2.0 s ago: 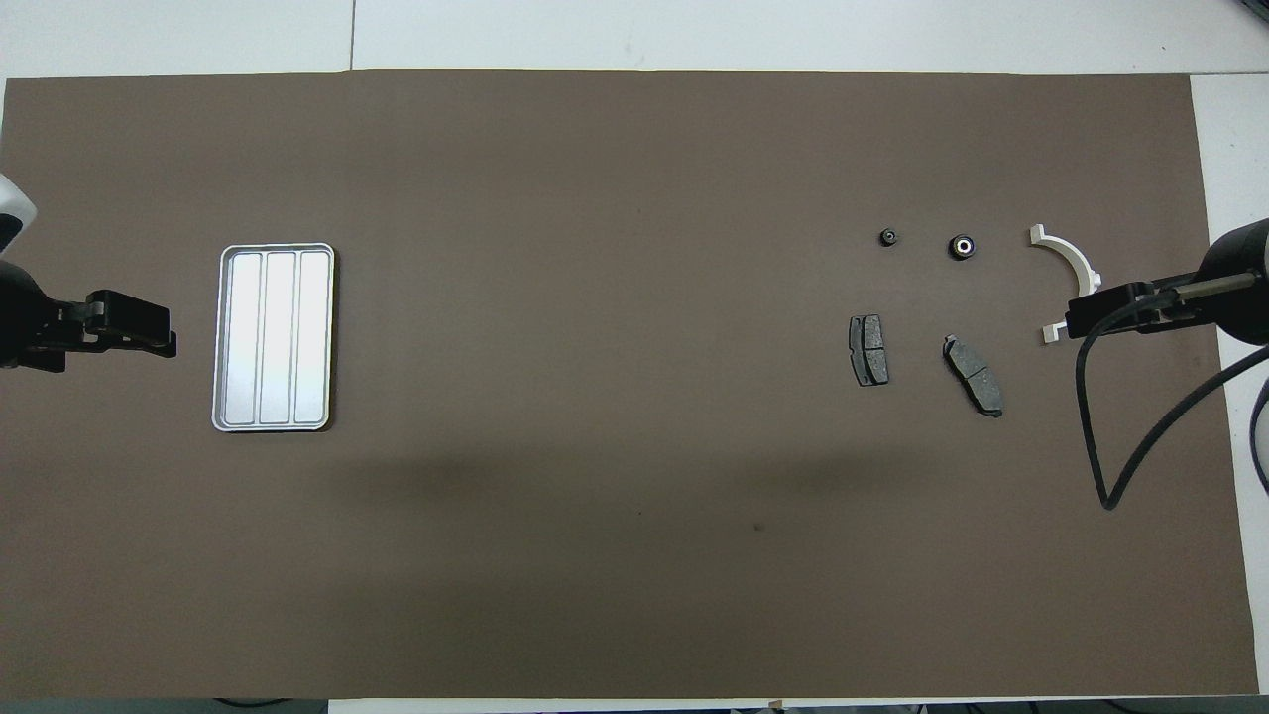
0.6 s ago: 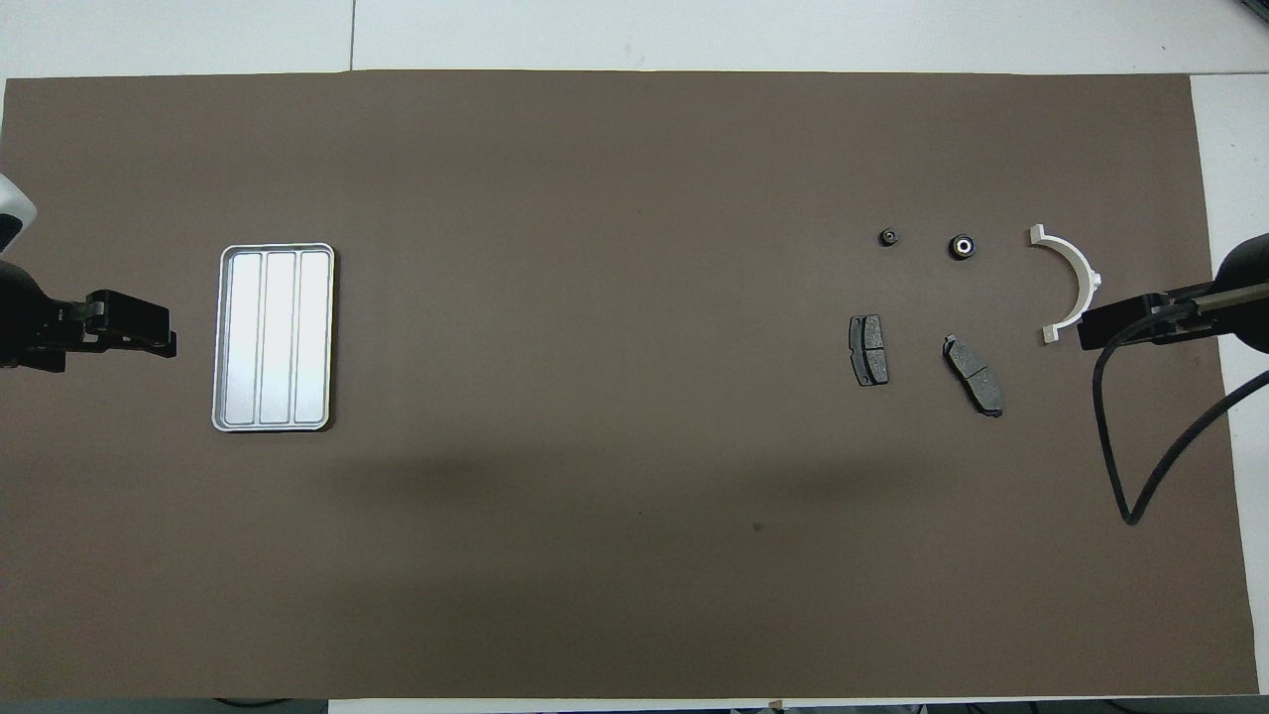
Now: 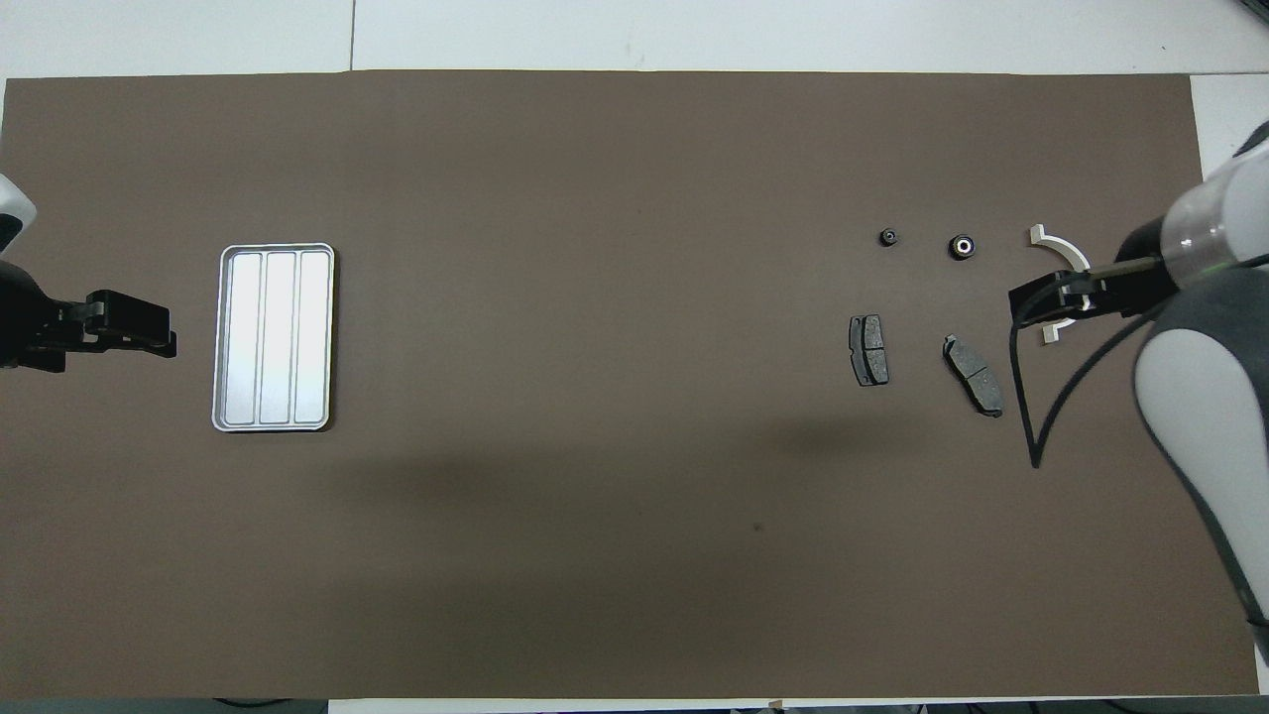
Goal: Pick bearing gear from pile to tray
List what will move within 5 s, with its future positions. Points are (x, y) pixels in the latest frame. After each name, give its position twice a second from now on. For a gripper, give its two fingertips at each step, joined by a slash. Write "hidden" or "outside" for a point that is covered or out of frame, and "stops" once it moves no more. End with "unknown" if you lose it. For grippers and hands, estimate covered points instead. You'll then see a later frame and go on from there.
robot's right gripper: (1070, 294)/(977, 303) (977, 260)/(900, 264) (943, 235)/(873, 238) (925, 233)/(857, 227) (912, 234)/(854, 228) (908, 237)/(860, 232) (894, 237)/(872, 234) (891, 237)/(874, 235) (936, 242)/(915, 241) (814, 296)/(791, 289) (622, 357)/(602, 345)

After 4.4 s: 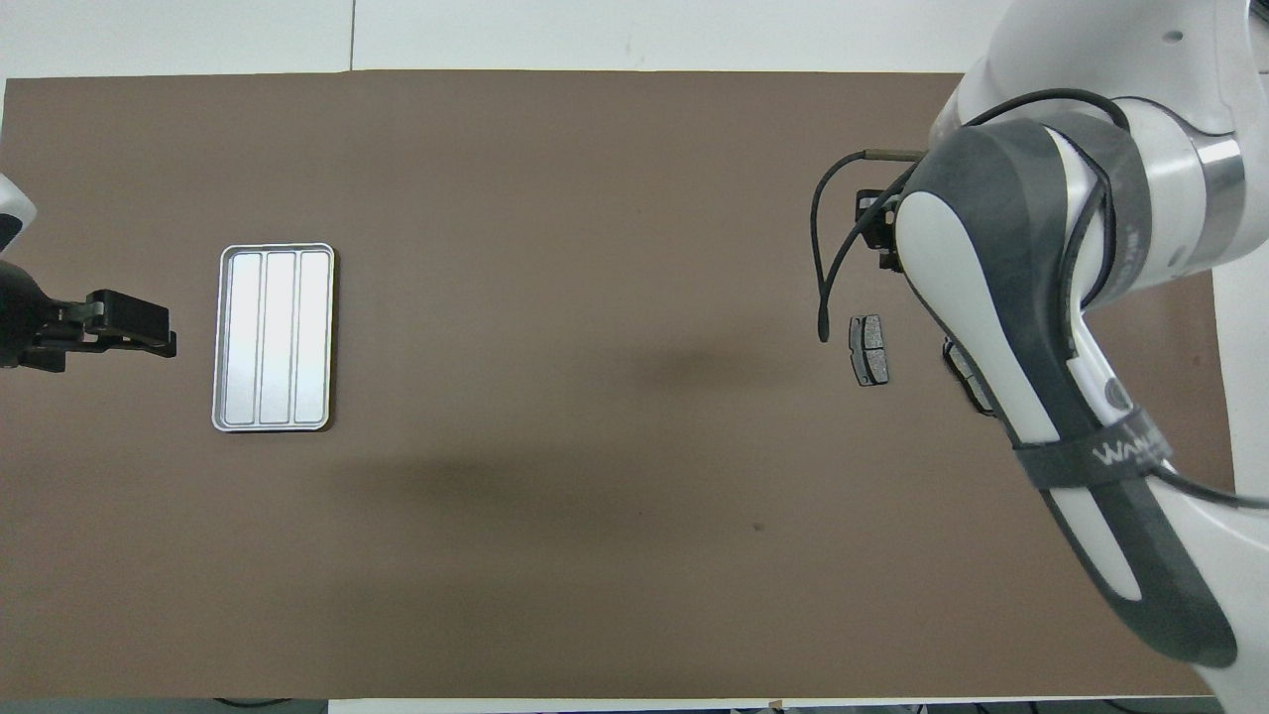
robot's left gripper: (160, 344)/(52, 359) (160, 344)/(52, 359) (160, 344)/(52, 359) (160, 344)/(52, 359) (160, 344)/(52, 359) (160, 344)/(52, 359) (160, 339)/(52, 358) (337, 306)/(245, 330) (566, 313)/(501, 345) (580, 339)/(520, 373) (581, 347)/(528, 379)
robot's right gripper: (856, 282)/(832, 276) (643, 351)/(622, 339) (597, 370)/(580, 358) (565, 378)/(550, 367) (565, 372)/(551, 362) (571, 379)/(555, 366) (627, 363)/(568, 319) (846, 254)/(759, 239) (1027, 224)/(941, 223) (1025, 254)/(951, 249) (1003, 255)/(935, 249)

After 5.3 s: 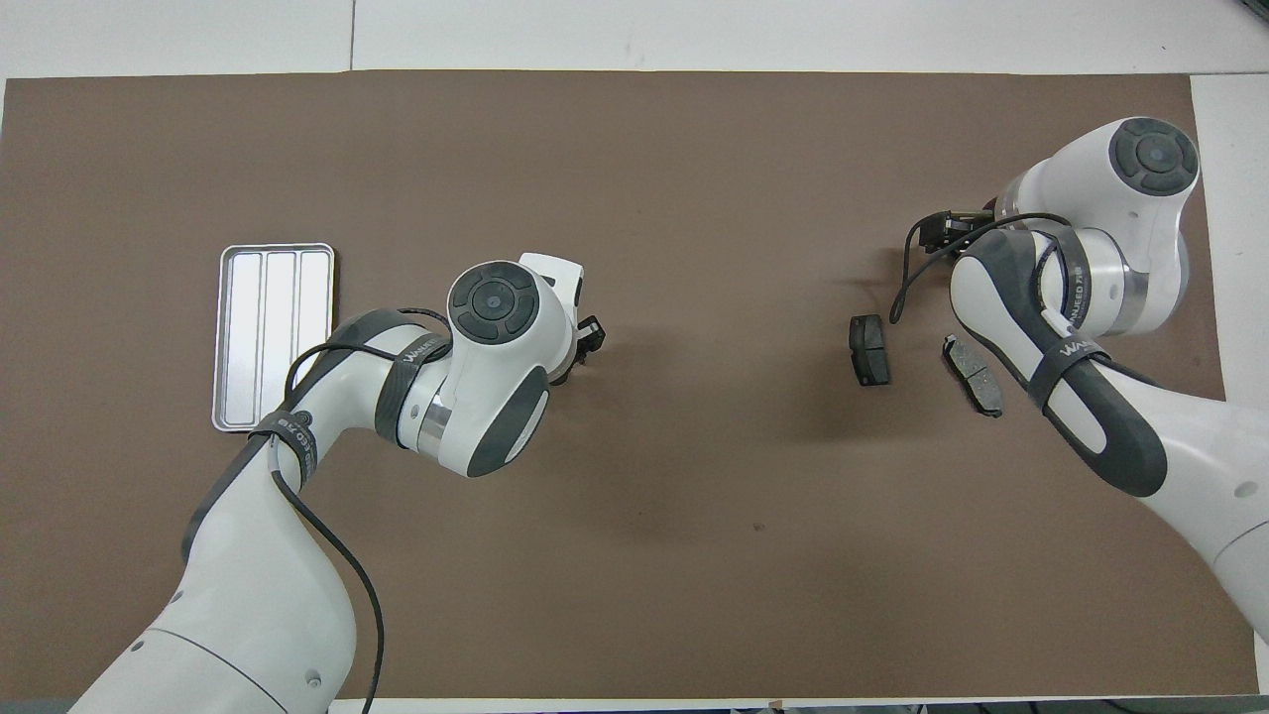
small black bearing gear: hidden hidden hidden hidden (251, 372) (268, 384) (272, 391) (272, 393) (272, 393) (272, 393) hidden
robot's left gripper: (574, 352)/(534, 377) (562, 365)/(547, 373) (479, 352)/(462, 359) (285, 339)/(267, 341) (243, 365)/(226, 367) (262, 371)/(245, 373) (272, 382)/(254, 384) (288, 377)/(230, 385) (297, 347)/(227, 362) (315, 340)/(245, 358) (355, 328)/(286, 353)
robot's right gripper: (999, 253)/(931, 246) (994, 249)/(933, 243) (976, 246)/(948, 243) (975, 245)/(949, 243) (1003, 238)/(975, 236) (953, 260)/(918, 258) (724, 336)/(692, 321) (600, 374)/(577, 357) (578, 371)/(558, 356) (581, 372)/(556, 352) (634, 333)/(579, 288)

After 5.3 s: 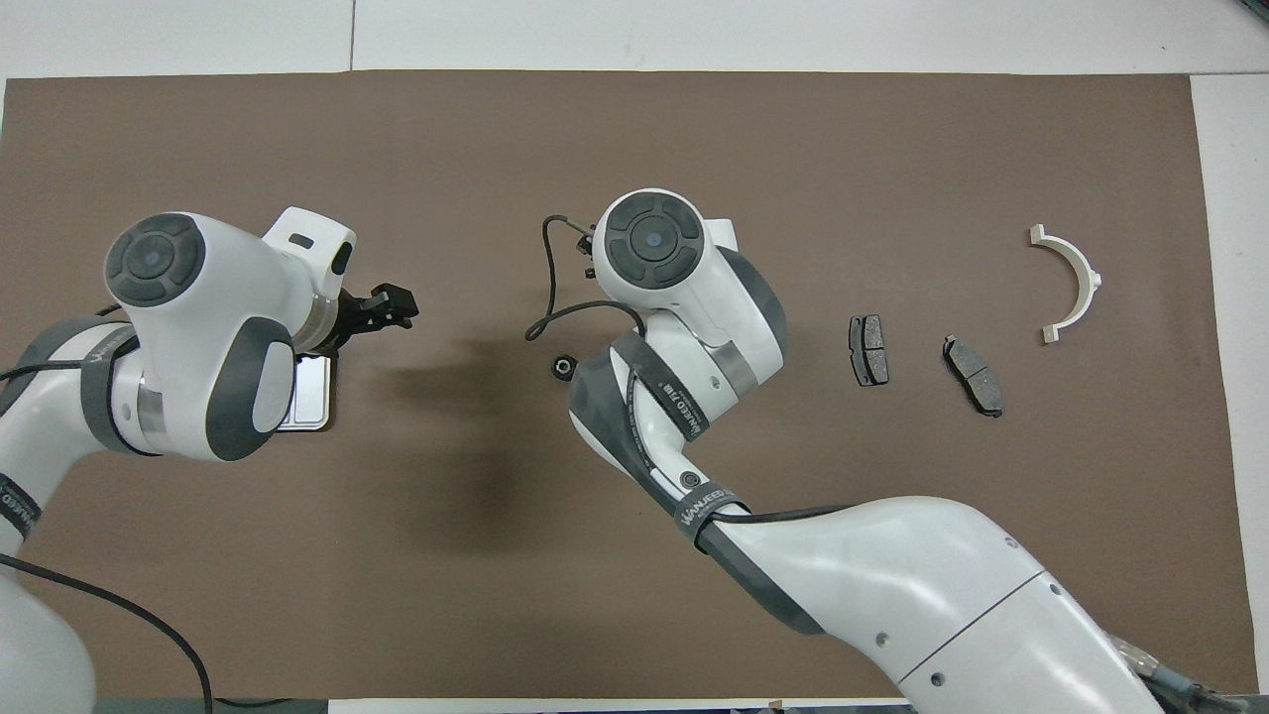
larger black bearing gear with silver centre: (565, 367) (565, 367) hidden hidden hidden hidden (284, 311) (285, 319) (287, 321) (279, 321) (276, 321)
robot's left gripper: (409, 317)/(341, 346) (550, 327)/(489, 362) (586, 345)/(536, 376) (579, 352)/(543, 375) (566, 358)/(545, 371) (432, 314)/(408, 325) (279, 301)/(253, 309) (280, 309)/(256, 317) stops
robot's right gripper: (681, 299)/(622, 257) (824, 251)/(751, 231) (978, 224)/(895, 228) (1081, 266)/(983, 277) (1150, 306)/(1042, 316) (1189, 312)/(1079, 317) (1197, 340)/(1085, 345) (1196, 340)/(1084, 345) (1194, 338)/(1082, 343) (1192, 324)/(1080, 329) (1195, 322)/(1083, 327)

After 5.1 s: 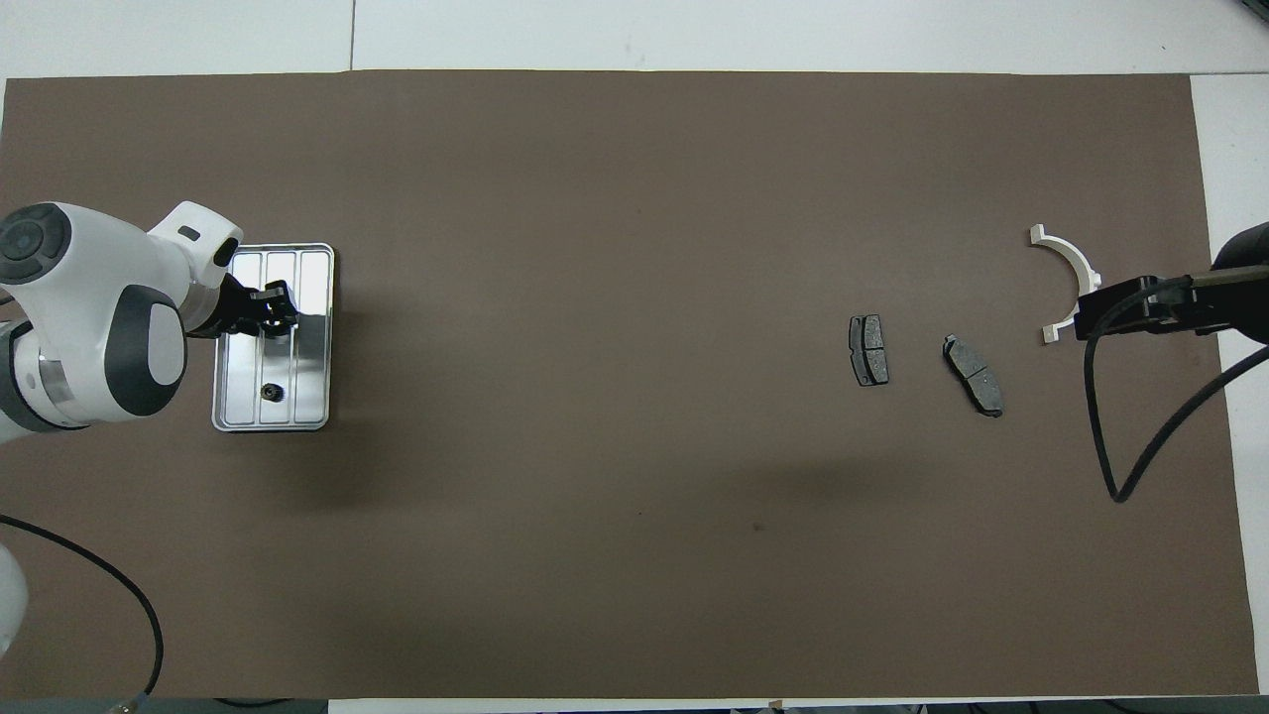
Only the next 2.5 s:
robot's left gripper: (280, 314)/(249, 324) (264, 300)/(191, 321) (177, 320)/(82, 346) (173, 319)/(76, 344) (134, 302)/(31, 330) (138, 301)/(34, 328)

